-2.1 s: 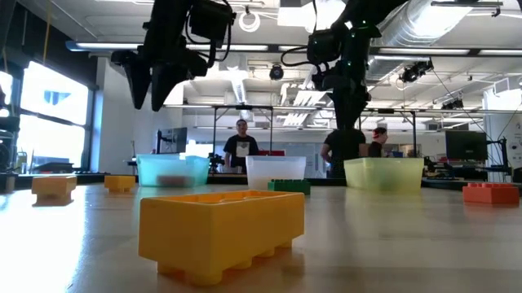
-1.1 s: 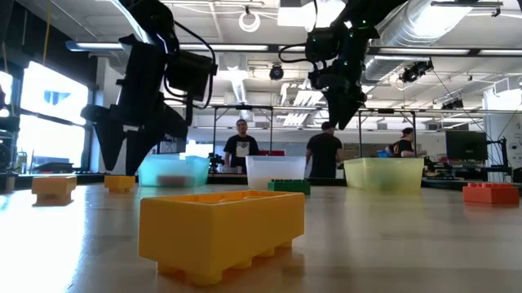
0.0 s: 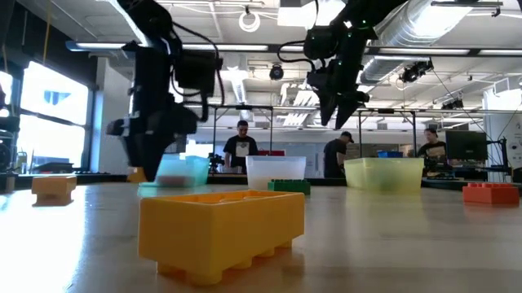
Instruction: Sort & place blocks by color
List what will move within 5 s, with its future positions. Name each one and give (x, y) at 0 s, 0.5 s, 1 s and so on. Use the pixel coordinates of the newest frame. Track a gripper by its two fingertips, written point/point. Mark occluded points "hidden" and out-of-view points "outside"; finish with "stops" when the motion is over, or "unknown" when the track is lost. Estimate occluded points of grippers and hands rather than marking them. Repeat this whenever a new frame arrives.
small yellow block: (139, 174) (228, 130) (255, 115) hidden hidden hidden hidden hidden hidden hidden hidden
robot's left gripper: (140, 179)/(146, 180) (245, 129)/(251, 124) (258, 126)/(264, 122) (263, 148)/(271, 143) (265, 143)/(276, 135) (257, 110)/(268, 100) (247, 91)/(256, 77) (244, 85)/(251, 69) (243, 86)/(251, 72) stops
robot's right gripper: (323, 126)/(336, 129) (314, 123)/(329, 127) (302, 117)/(317, 122) (302, 117)/(317, 123) (323, 123)/(336, 129) (370, 118)/(374, 124) (408, 106)/(394, 114) (417, 102)/(391, 109) (471, 132)/(437, 134) (503, 161)/(462, 160) (503, 176)/(461, 173)

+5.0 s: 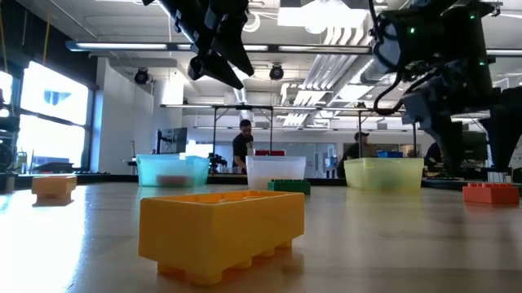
red block: (491, 193) (492, 193) (490, 192) (419, 149) (330, 87) (297, 43) (287, 23) (285, 19) (289, 21) (286, 16) (279, 22)
robot's left gripper: (243, 88)/(252, 76) (243, 88)/(252, 76) (243, 88)/(251, 77) (243, 89)/(251, 75) (261, 73)/(266, 59) (272, 58)/(278, 45) (275, 51)/(281, 38) (280, 40)/(286, 24) (283, 35)/(287, 16) (287, 28)/(290, 5) (288, 25)/(290, 14)
robot's right gripper: (502, 173)/(460, 171) (502, 206)/(464, 200) (501, 208)/(483, 205) (391, 146)/(387, 148) (317, 83)/(317, 88) (290, 36)/(291, 42) (280, 11)/(279, 19) (279, 6)/(278, 15) (284, 7)/(283, 17) outside/(275, 6) outside/(274, 10)

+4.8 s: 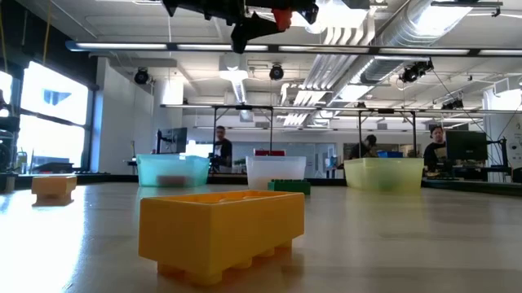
red block: (282, 15) (274, 32) (243, 70) (201, 111) (182, 130) (178, 147) (171, 160) (165, 173) (161, 181) stops
green block: (289, 187) (289, 187) (289, 187) (289, 187) (289, 187) (289, 187) (289, 187) (290, 187) (299, 176) (322, 149) (346, 128)
robot's left gripper: (287, 29)/(291, 9) (286, 30)/(288, 22) (247, 88)/(251, 84) (196, 119)/(203, 117) (176, 139)/(185, 138) (172, 151)/(183, 151) (173, 152)/(186, 150) (179, 144)/(192, 141) (186, 138)/(198, 134) stops
robot's right gripper: outside/(273, 7) (274, 8)/(277, 22) (282, 25)/(284, 37) (279, 71)/(278, 79) (271, 95)/(270, 104) (283, 130)/(279, 136) (285, 161)/(277, 164) (293, 196)/(287, 195) (295, 179)/(293, 180) (304, 132)/(305, 133) (342, 132)/(345, 133)

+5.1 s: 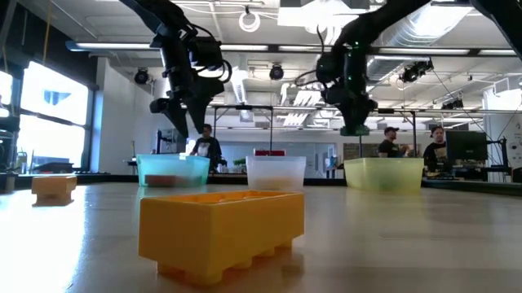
green block: (355, 130) (364, 148) (375, 166) (385, 183) stops
long yellow block: (54, 188) (54, 188) (54, 188) (54, 188) (54, 188) (54, 188) (54, 188) (54, 188) (51, 188) (62, 186) (137, 163)
robot's left gripper: (187, 138)/(200, 134) (195, 135)/(208, 130) (191, 130)/(203, 121) (154, 126)/(168, 123) (122, 116)/(136, 116) (87, 103)/(112, 111) (53, 115)/(89, 125) (28, 152)/(70, 162) (17, 177)/(63, 185) (41, 194)/(69, 198) (128, 168)/(141, 169)
robot's right gripper: (350, 135)/(354, 135) (364, 154)/(368, 155) (366, 157)/(373, 157) (369, 150)/(378, 153) (360, 135)/(369, 139) (355, 132)/(361, 137) (355, 131)/(358, 136) (356, 131)/(358, 136) (356, 130)/(358, 136) (355, 130)/(358, 136) (350, 131)/(358, 136)

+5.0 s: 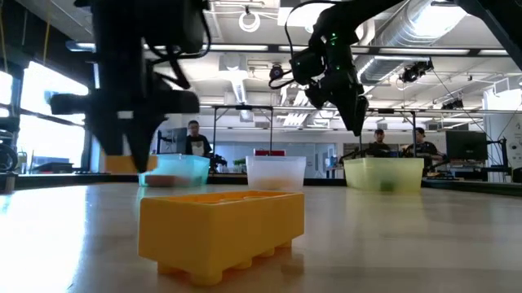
small yellow block: (279, 185) (279, 185) (279, 185) (279, 185) (272, 185) (264, 184) stops
long yellow block: (130, 165) (223, 136) (244, 128) (259, 129) (275, 171) (287, 180) stops
robot's left gripper: (122, 170)/(135, 171) (218, 143)/(227, 141) (242, 136)/(249, 132) (260, 136)/(265, 132) (262, 141)/(271, 134) (261, 121)/(270, 110) (246, 91)/(254, 76) (246, 50)/(250, 22) (243, 45)/(247, 16) (244, 49)/(249, 23) (244, 50)/(250, 24)
robot's right gripper: (351, 131)/(358, 136) (345, 130)/(357, 134) (343, 122)/(355, 126) (344, 89)/(360, 95) (359, 68)/(375, 74) (415, 32)/(418, 48) outside/(496, 9) outside outside outside outside

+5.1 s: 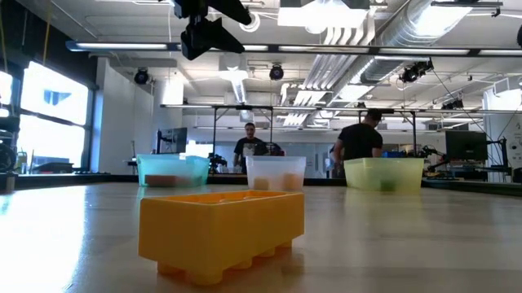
green block: hidden hidden (484, 150) (437, 143) (390, 136) (389, 152) (381, 186) stops
robot's left gripper: (244, 50)/(250, 25) (244, 55)/(252, 33) (245, 67)/(253, 51) (243, 73)/(252, 60) (245, 71)/(250, 61) (240, 75)/(248, 60) (235, 66)/(246, 45) (244, 28)/outside (249, 25)/outside (250, 40)/(266, 10) (237, 53)/(253, 26)
robot's right gripper: outside outside (488, 160)/(478, 162) (364, 127)/(370, 127) (372, 134)/(381, 133) (378, 152)/(389, 150) (370, 152)/(387, 149) (363, 151)/(378, 152) (359, 102)/(367, 116) (423, 49)/(403, 83) outside/(490, 30)

